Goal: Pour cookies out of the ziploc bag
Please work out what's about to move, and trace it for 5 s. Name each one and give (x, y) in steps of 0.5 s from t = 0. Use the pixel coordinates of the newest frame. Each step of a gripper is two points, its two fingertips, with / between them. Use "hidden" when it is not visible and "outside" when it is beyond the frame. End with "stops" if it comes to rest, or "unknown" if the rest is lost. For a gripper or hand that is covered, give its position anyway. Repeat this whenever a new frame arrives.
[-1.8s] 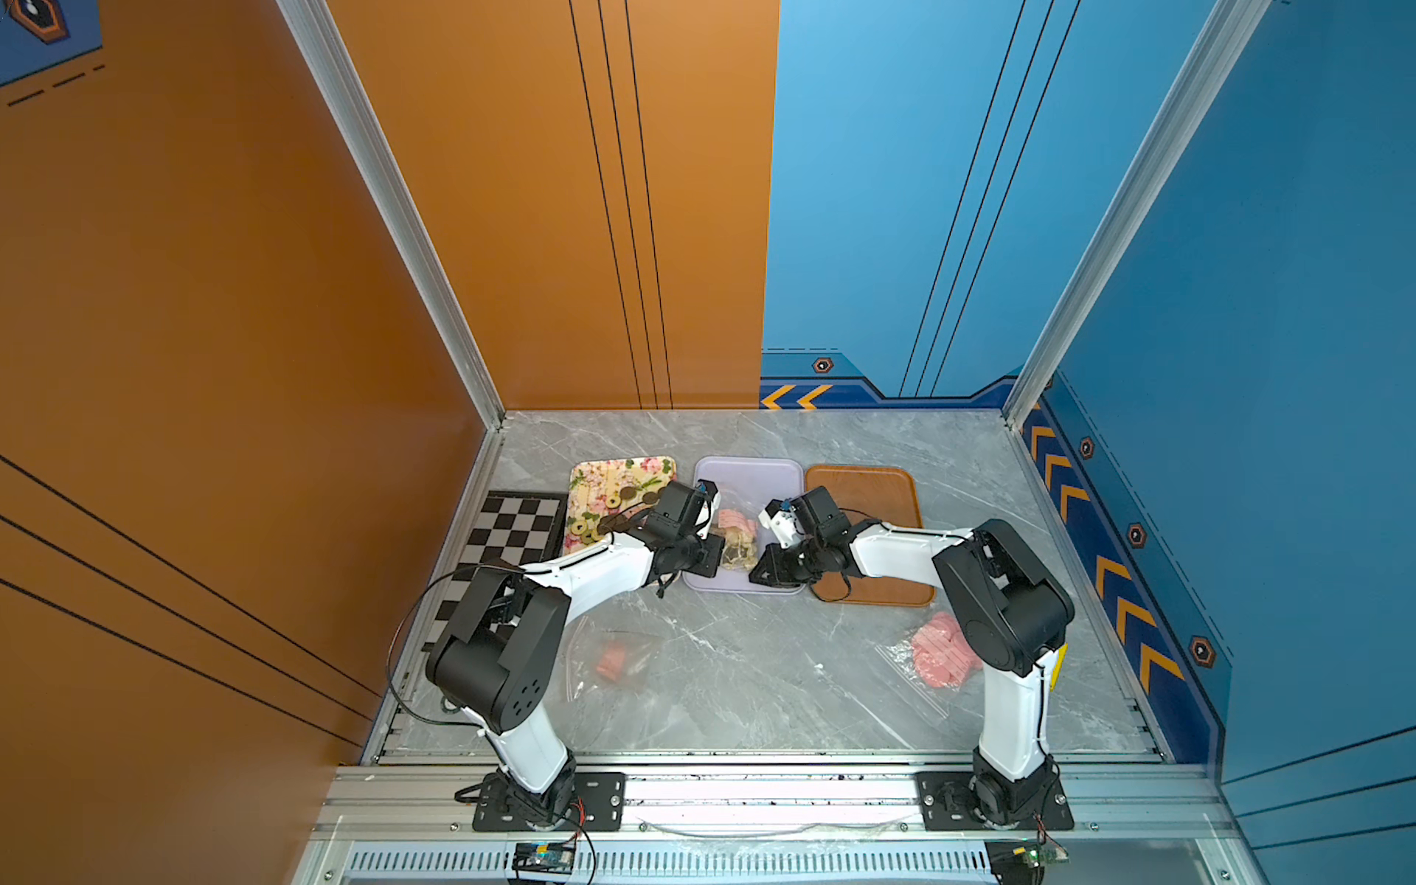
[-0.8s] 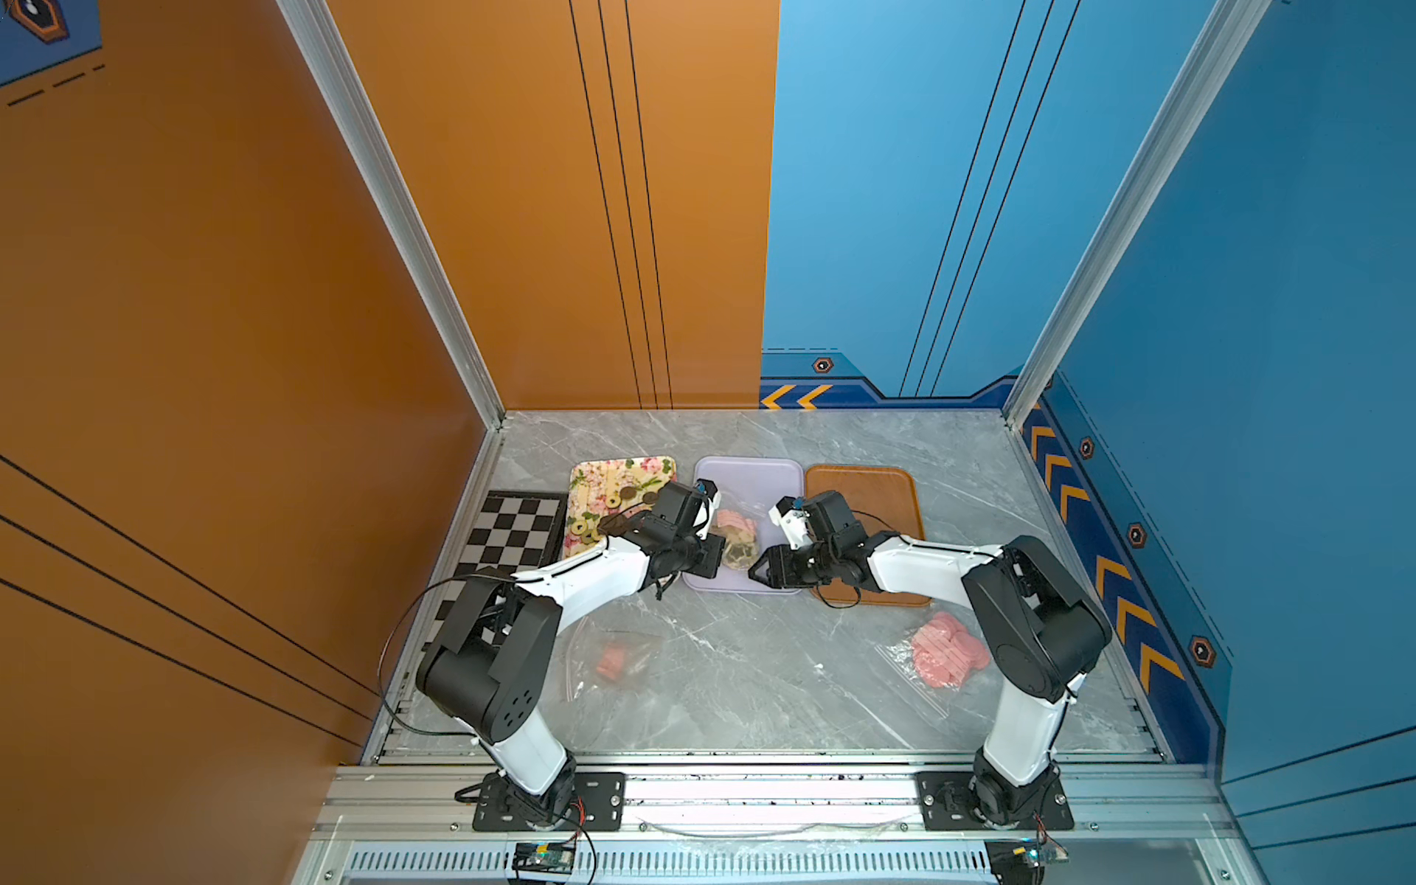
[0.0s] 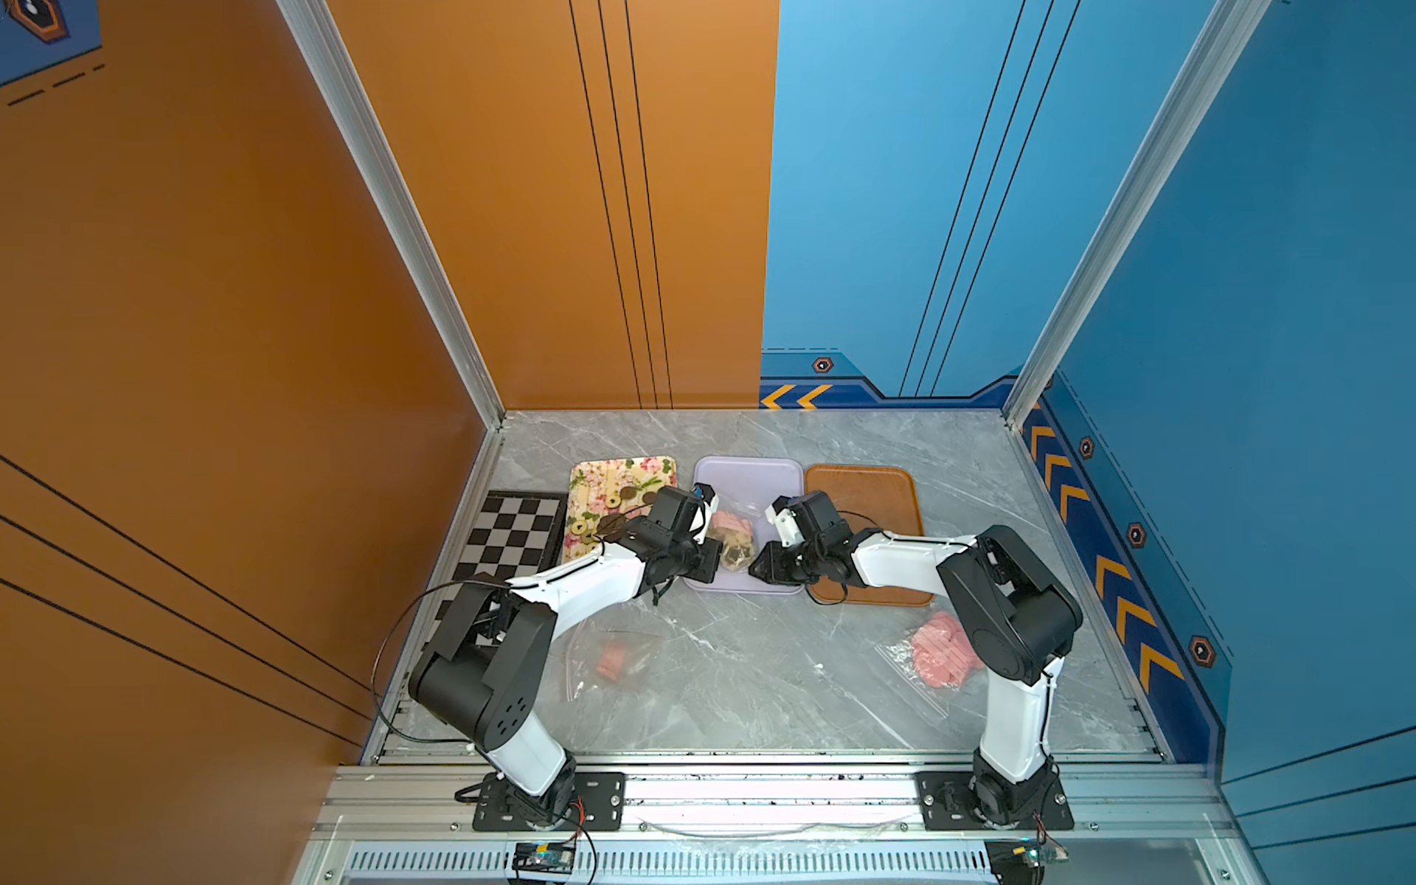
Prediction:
pile of small cookies: (737, 553) (737, 553) (746, 535) (746, 522) (746, 527) (741, 525) (755, 529) (747, 540) stops
robot's left gripper: (714, 556)/(714, 556) (714, 555)/(714, 555) (719, 548)/(720, 548) (725, 514)/(726, 514) (722, 518)/(723, 518) (712, 514)/(712, 514) (722, 501)/(723, 501) (712, 499)/(713, 499) stops
robot's right gripper: (750, 571)/(758, 572) (755, 572)/(756, 572) (773, 524)/(774, 524) (766, 496)/(766, 496) (771, 502)/(771, 503) (766, 509)/(766, 509) (766, 476)/(766, 476) (758, 495)/(759, 495) (760, 490)/(760, 490) (771, 502)/(792, 497) (746, 527)/(767, 502)

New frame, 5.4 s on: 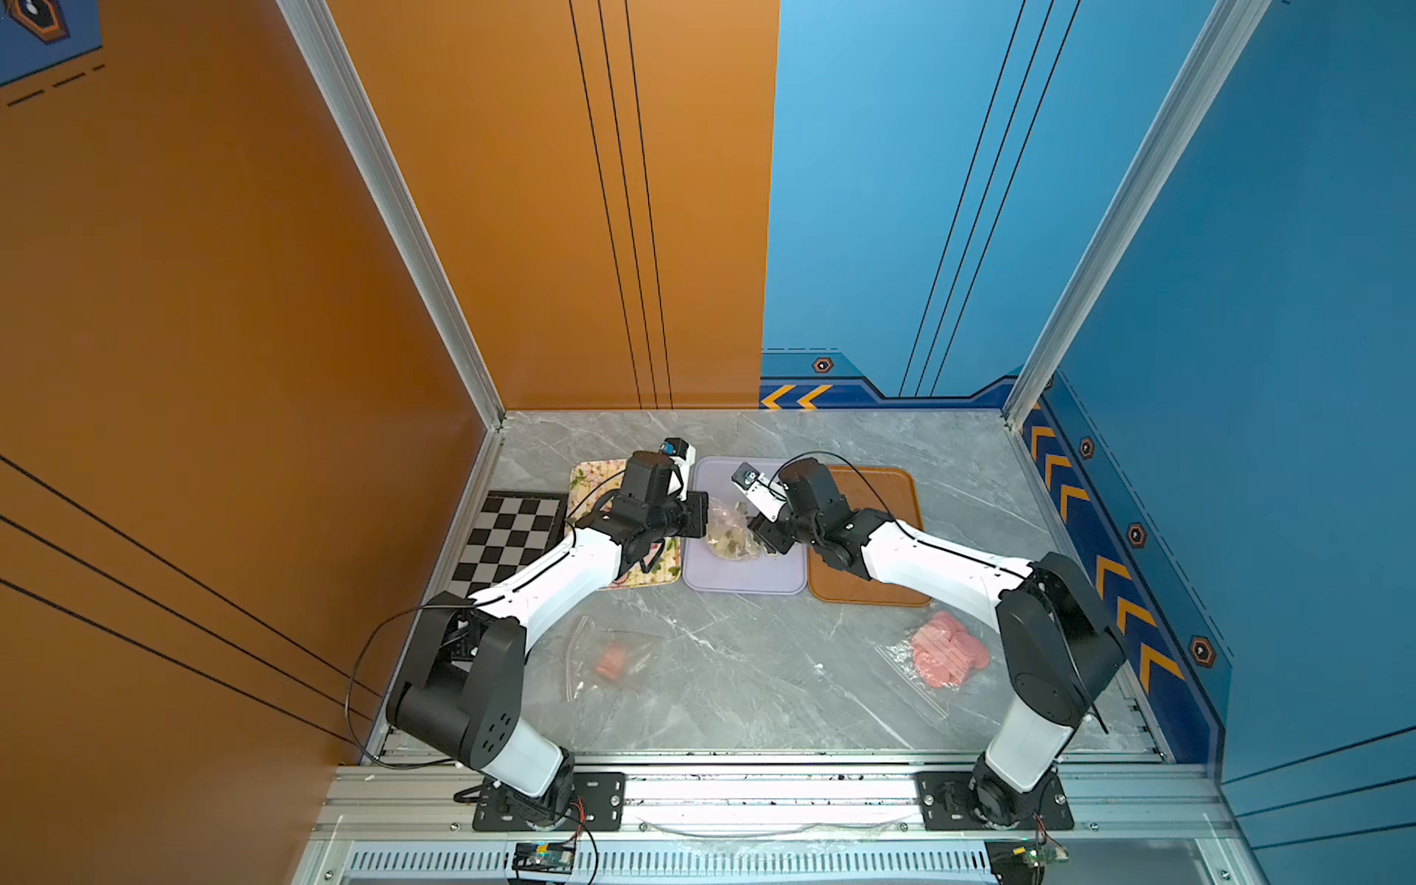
clear ziploc bag: (730, 527) (727, 527) (726, 527) (727, 520) (730, 511) (732, 511) (732, 509) (734, 502) (736, 495) (744, 493) (762, 497)
robot's left gripper: (706, 505)/(706, 505) (704, 504)/(705, 504) (704, 505)/(704, 505) (702, 504)/(702, 504) (705, 490)/(705, 490) (712, 480)/(712, 480) (713, 481)/(713, 481) (713, 481)/(713, 481) (714, 481)/(714, 481) (722, 466)/(722, 466) (754, 476)/(754, 477)
robot's right gripper: (750, 518)/(770, 491) (742, 524)/(757, 497) (740, 516)/(740, 515) (745, 509)/(745, 508) (767, 479)/(767, 478) (757, 522)/(775, 494) (758, 494)/(767, 483) (756, 485)/(757, 484) (768, 474)/(768, 473) (780, 480)/(780, 479) (793, 515)/(818, 513)

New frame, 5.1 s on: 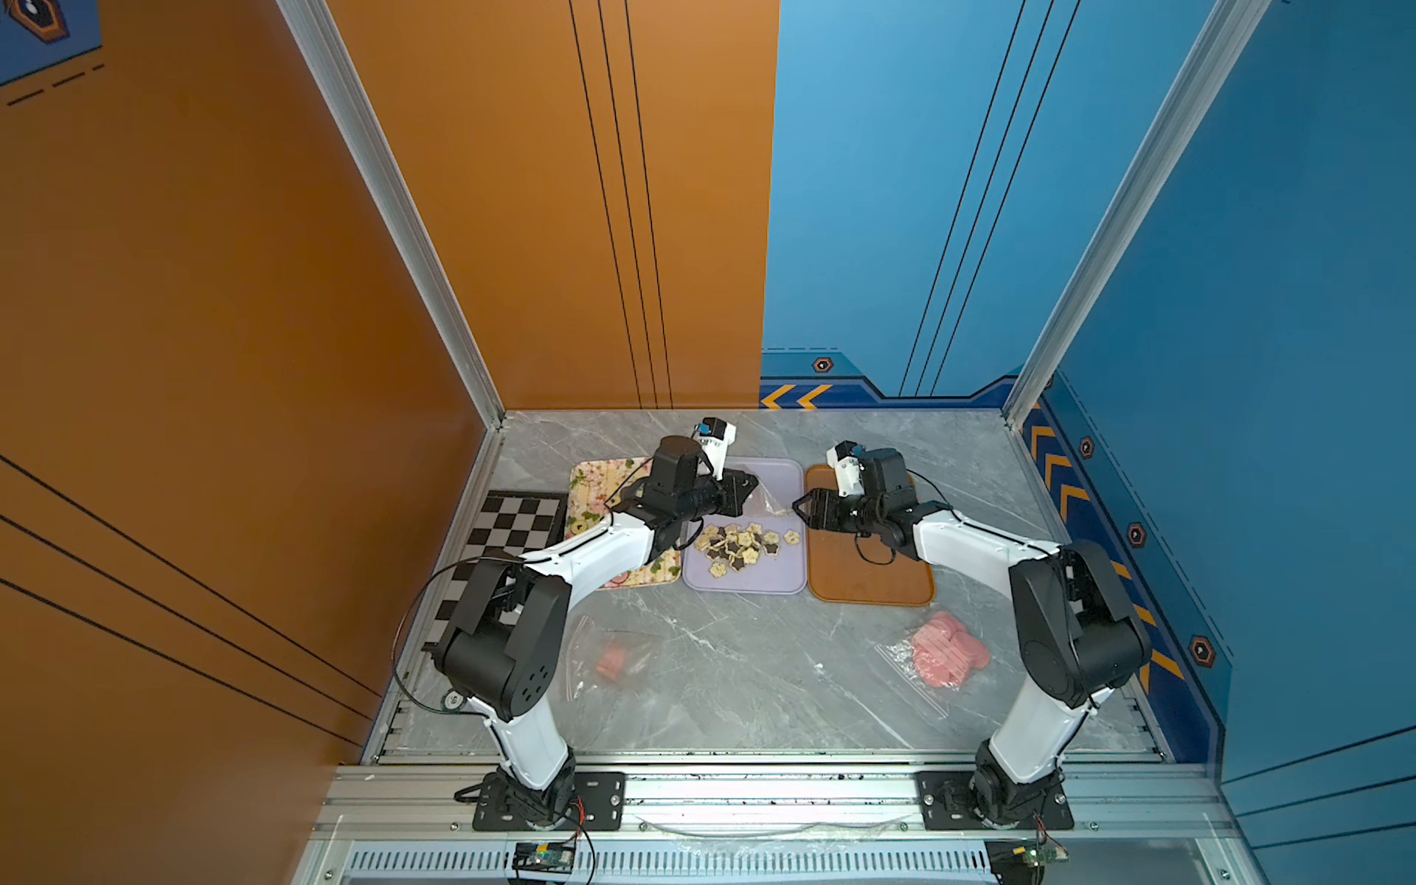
robot's left gripper: (756, 480)/(757, 480) (750, 493)/(751, 493) (706, 512)/(723, 512) (721, 556)/(745, 557) (742, 535)/(763, 533) (733, 559)/(756, 555) (728, 541)/(748, 534) (740, 540)/(741, 540) (727, 472)/(727, 472) (764, 526)/(764, 527) (752, 515)/(753, 515)
robot's right gripper: (793, 506)/(817, 509) (771, 493)/(790, 501) (749, 525)/(770, 529) (769, 518)/(795, 521) (786, 524)/(810, 527) (787, 510)/(809, 512) (785, 507)/(806, 511) (784, 506)/(804, 508) (782, 507)/(801, 510) (778, 515)/(798, 519) (747, 532)/(768, 528)

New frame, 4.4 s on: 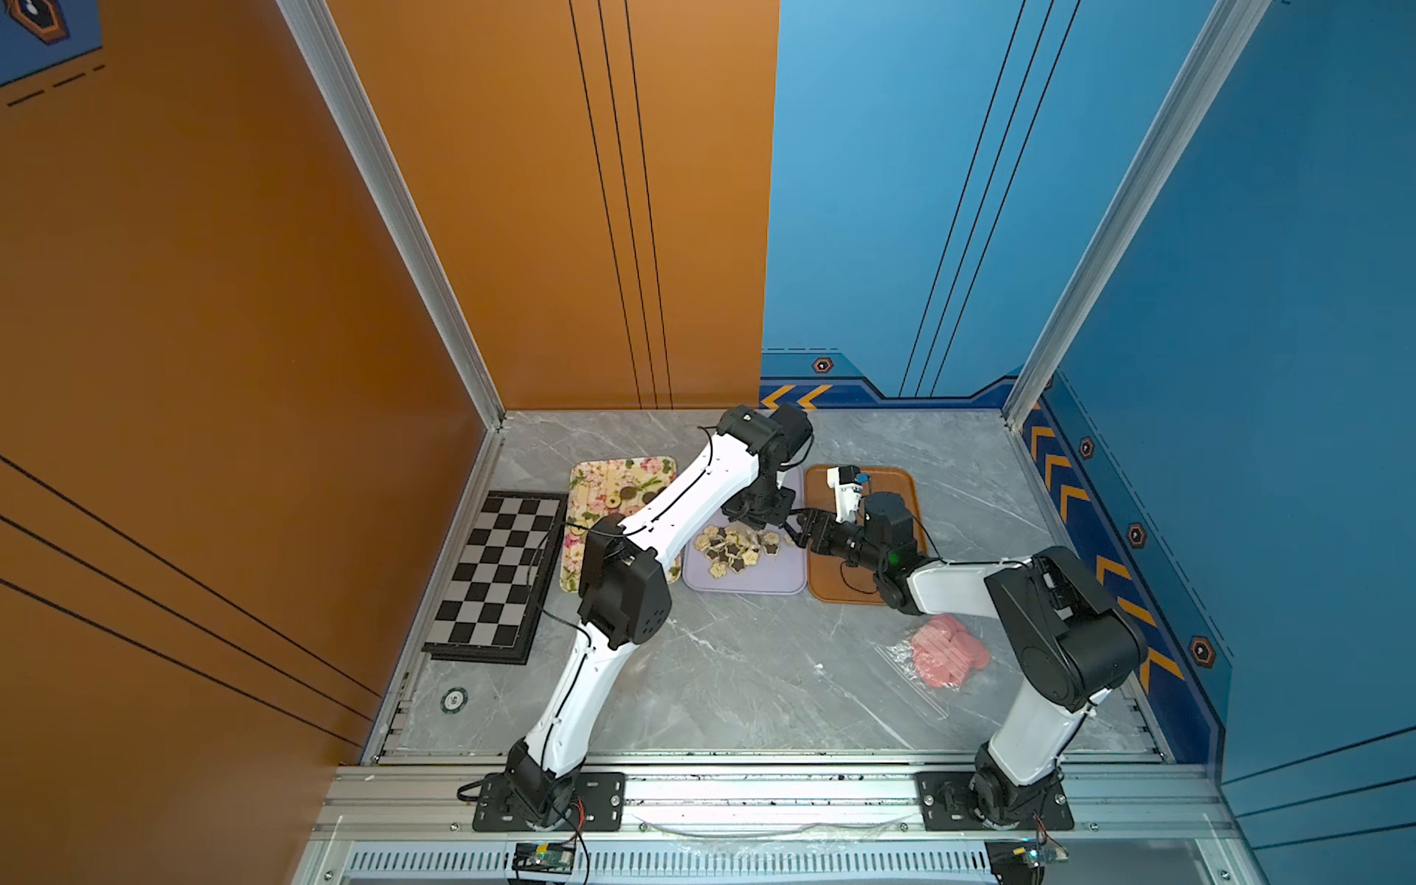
clear ziploc bag: (757, 504) (752, 506) (749, 512) (750, 526) (742, 524) (735, 523) (731, 526) (728, 530) (733, 534) (742, 531) (748, 506)
robot's left gripper: (760, 526)/(761, 526) (748, 515)/(749, 515) (758, 506)/(758, 506) (752, 554)/(753, 554) (737, 512)/(738, 511) (739, 515)/(740, 515) (746, 518)/(746, 518) (728, 509)/(736, 506) (708, 532)/(749, 542) (709, 546)/(748, 565) (700, 516)/(734, 529)
robot's right gripper: (778, 514)/(798, 518) (758, 523)/(778, 522) (747, 534)/(772, 527) (779, 514)/(806, 512) (747, 528)/(771, 521) (742, 545)/(769, 531) (743, 541)/(751, 535) (746, 534)/(747, 534) (747, 536)/(748, 535) (747, 528)/(748, 528) (738, 522)/(738, 522)

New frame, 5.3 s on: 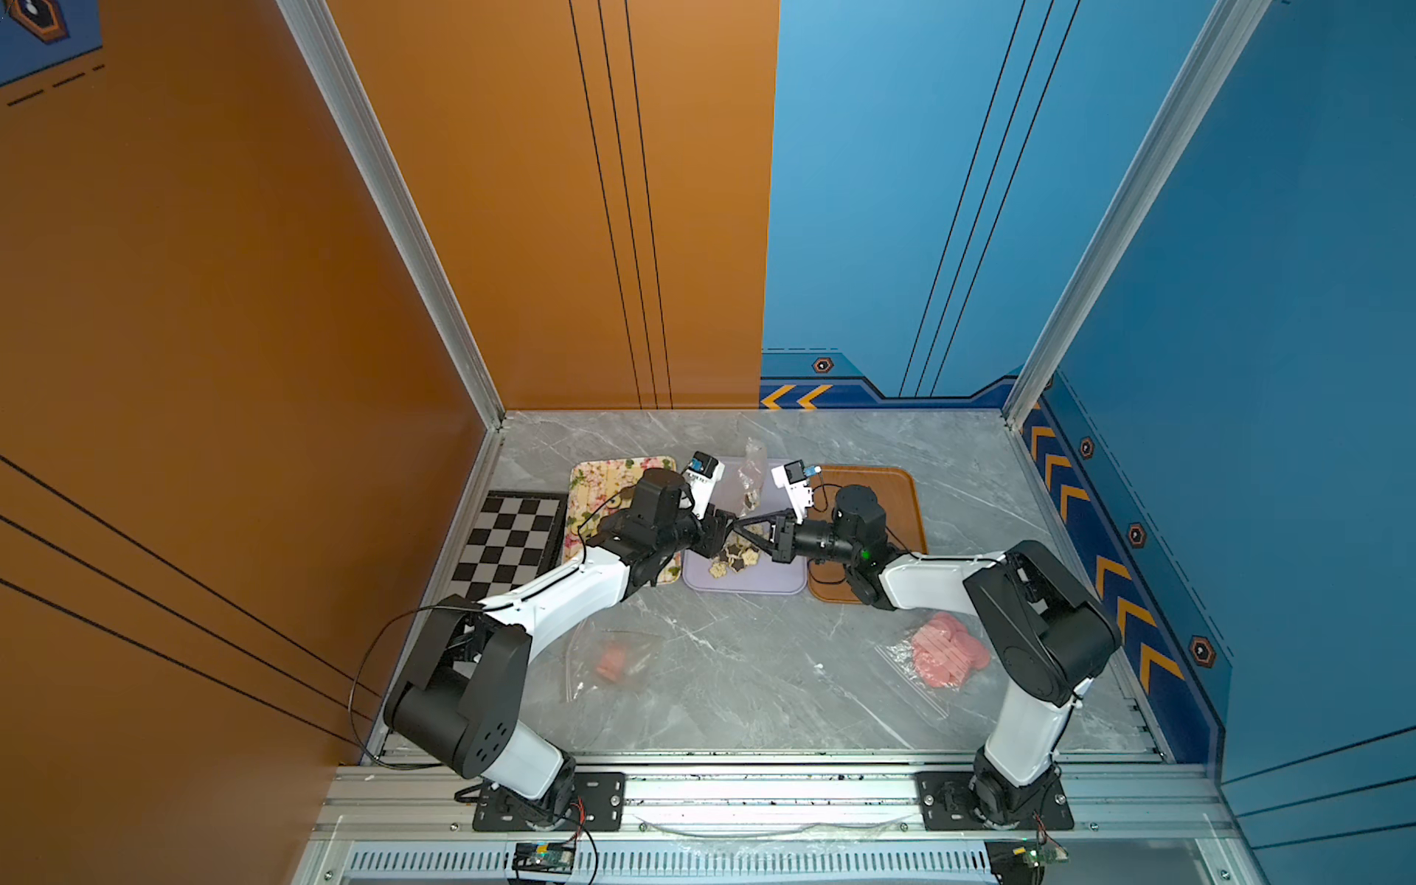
clear ziploc bag: (750, 482) (757, 511) (757, 509) (754, 504) (748, 500) (732, 513) (731, 485) (742, 480) (758, 457) (748, 477) (746, 473)
robot's left gripper: (715, 508)/(737, 519) (710, 505)/(738, 516) (717, 513)/(744, 509) (736, 507)/(755, 501) (741, 503)/(742, 503) (733, 517)/(733, 517) (747, 490)/(747, 490) (753, 492)/(754, 492) (730, 479)/(730, 479) (754, 480)/(755, 480) (747, 485)/(747, 485)
robot's right gripper: (735, 526)/(735, 526) (751, 522)/(759, 521) (772, 527)/(797, 525) (775, 528)/(800, 527) (781, 526)/(806, 527) (779, 530)/(804, 534) (768, 528)/(791, 529) (770, 519)/(789, 521) (793, 508)/(813, 511) (779, 510)/(798, 512) (769, 509)/(780, 513)

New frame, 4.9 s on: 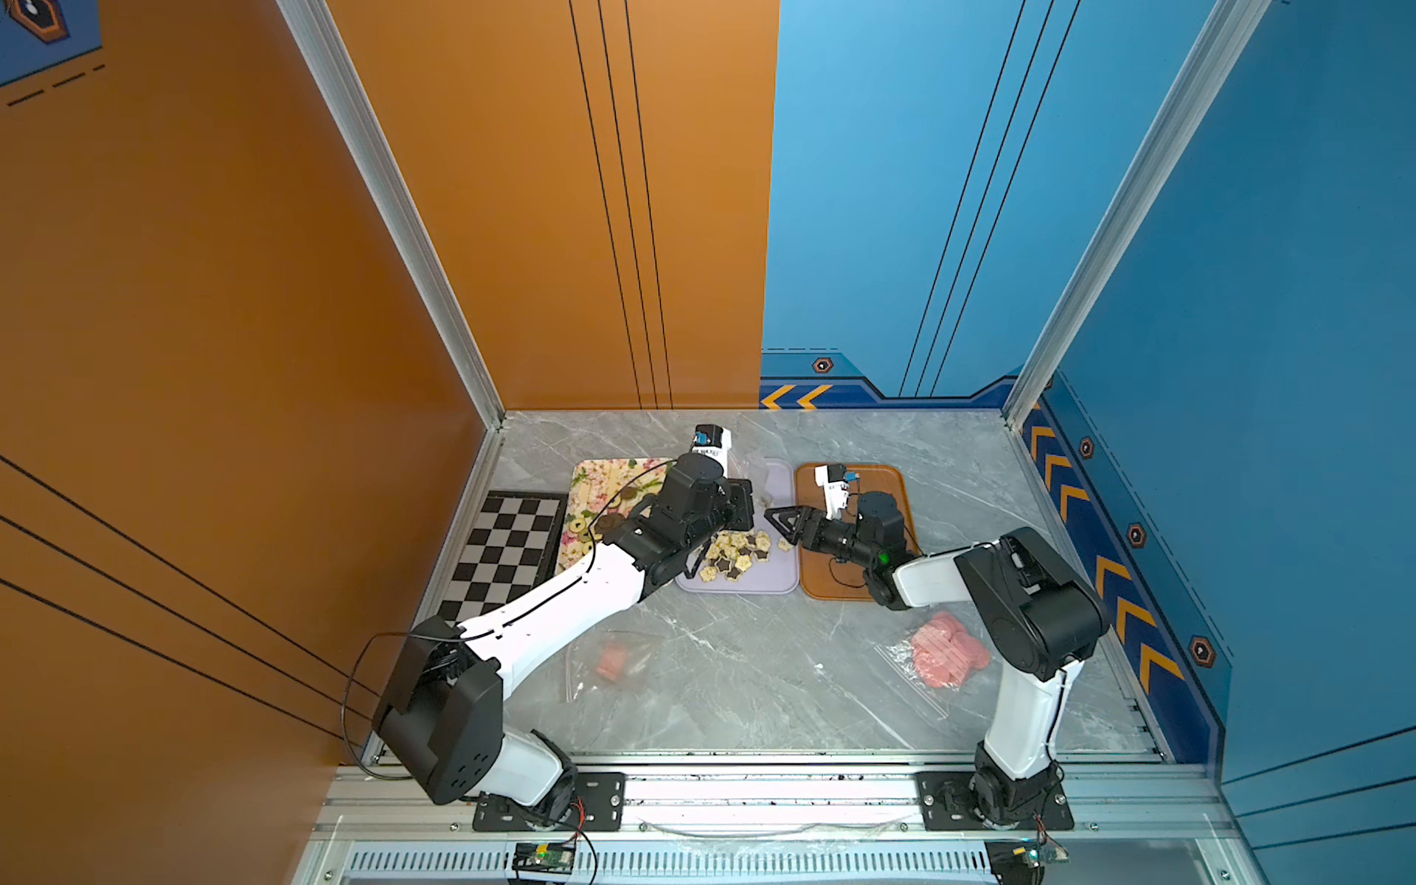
clear ziploc bag: (748, 473) (737, 471) (735, 469) (728, 477) (721, 485) (708, 469) (721, 476) (717, 465) (735, 473) (731, 471) (688, 493)
robot's left gripper: (749, 484)/(749, 484) (744, 488)/(745, 488) (745, 485)/(746, 485) (743, 482)/(744, 482) (728, 495)/(728, 495) (720, 479)/(721, 479) (733, 486)/(734, 486) (732, 475)/(732, 475) (746, 487)/(746, 487) (744, 492)/(745, 492) (694, 506)/(695, 506)

